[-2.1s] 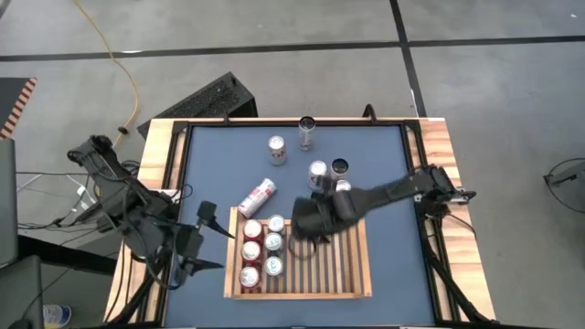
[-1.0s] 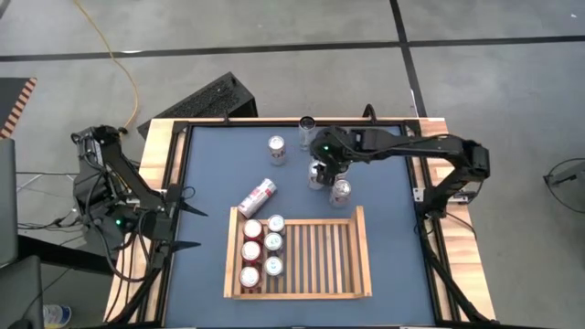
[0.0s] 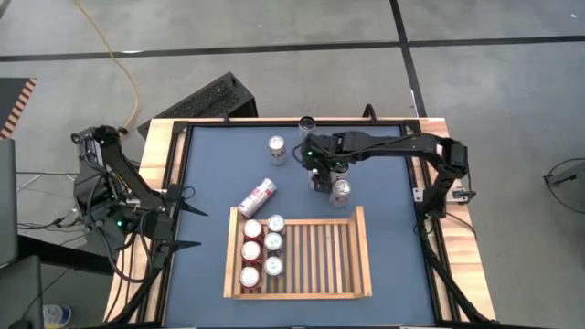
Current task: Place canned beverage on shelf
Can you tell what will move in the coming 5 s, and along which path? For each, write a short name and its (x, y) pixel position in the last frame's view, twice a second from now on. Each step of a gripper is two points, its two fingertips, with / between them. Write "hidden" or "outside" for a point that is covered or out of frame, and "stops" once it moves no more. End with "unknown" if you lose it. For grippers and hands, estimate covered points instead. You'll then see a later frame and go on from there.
silver soda can: (316, 176) (317, 177) (307, 179) (307, 179) (306, 181) (305, 183) (303, 186) (303, 186) (304, 186) (304, 194) (303, 214)
robot's right gripper: (314, 180)/(315, 163) (314, 179)/(318, 163) (301, 176)/(311, 164) (301, 177)/(311, 164) (297, 179)/(306, 163) (300, 187)/(297, 167) (302, 191)/(298, 170) (305, 192)/(300, 171) (305, 190)/(303, 176) (304, 192)/(305, 178) (305, 222)/(309, 208)

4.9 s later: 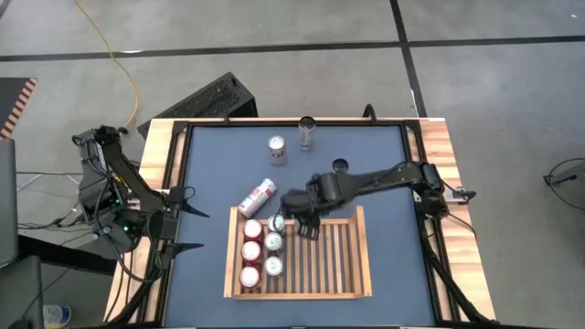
silver soda can: (303, 211) (303, 225) (302, 226) stops
robot's right gripper: (307, 216)/(311, 201) (305, 230)/(309, 216) (301, 231)/(306, 217) (301, 232)/(306, 218) (301, 233)/(304, 218) (302, 234)/(303, 217) (300, 233)/(302, 215) (301, 233)/(302, 216) (301, 236)/(301, 216) (294, 238)/(294, 218) (307, 212)/(309, 190)

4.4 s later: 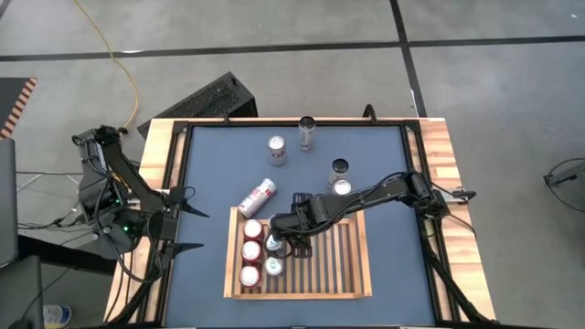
silver can with black top: (338, 173) (338, 173) (338, 173) (338, 173) (338, 173) (338, 173) (337, 173) (337, 174) (335, 171) (331, 168) (331, 188)
robot's right gripper: (295, 239)/(296, 218) (306, 218)/(307, 197) (330, 172)/(336, 153) (335, 169)/(339, 151) (337, 172)/(339, 154) (337, 173)/(338, 154) (342, 177)/(343, 159) (338, 177)/(338, 159) (338, 174)/(339, 162) (337, 161)/(340, 150) (337, 192)/(339, 179)

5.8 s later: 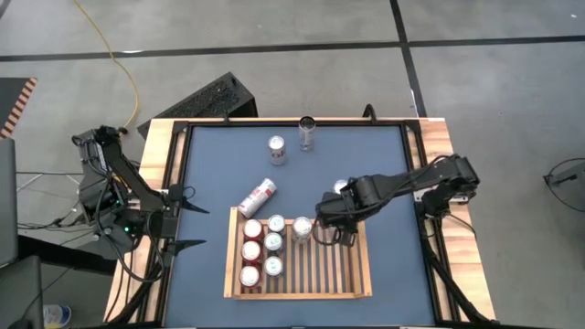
robot's right gripper: (344, 220)/(347, 208) (340, 225)/(343, 212) (335, 225)/(337, 212) (335, 223)/(337, 210) (336, 224)/(339, 209) (337, 225)/(339, 209) (335, 227)/(338, 209) (332, 228)/(334, 209) (330, 201)/(333, 181) (340, 178)/(346, 161) (345, 189)/(346, 171)

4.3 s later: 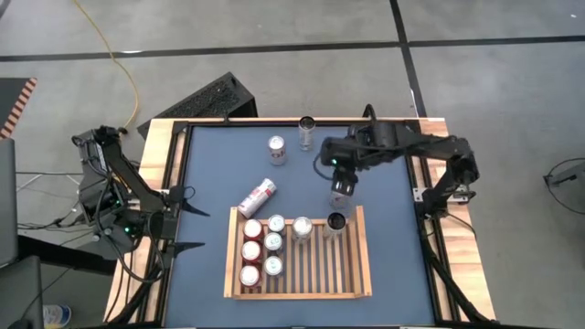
robot's right gripper: (336, 175)/(342, 156) (342, 184)/(347, 167) (339, 188)/(339, 170) (337, 191)/(336, 173) (343, 197)/(342, 180) (340, 196)/(339, 179) (337, 200)/(336, 182) (344, 193)/(341, 176) (344, 197)/(341, 180) (340, 192)/(346, 181) (322, 180)/(333, 172)

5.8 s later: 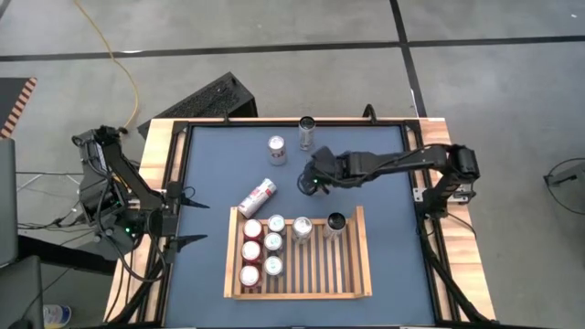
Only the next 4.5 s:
robot's right gripper: (312, 172)/(323, 166) (318, 161)/(331, 160) (322, 157)/(335, 155) (314, 163)/(327, 158) (309, 168)/(321, 161) (306, 169)/(319, 161) (297, 173)/(311, 159) (321, 183)/(315, 163) (320, 173)/(313, 155) (322, 177)/(314, 161)

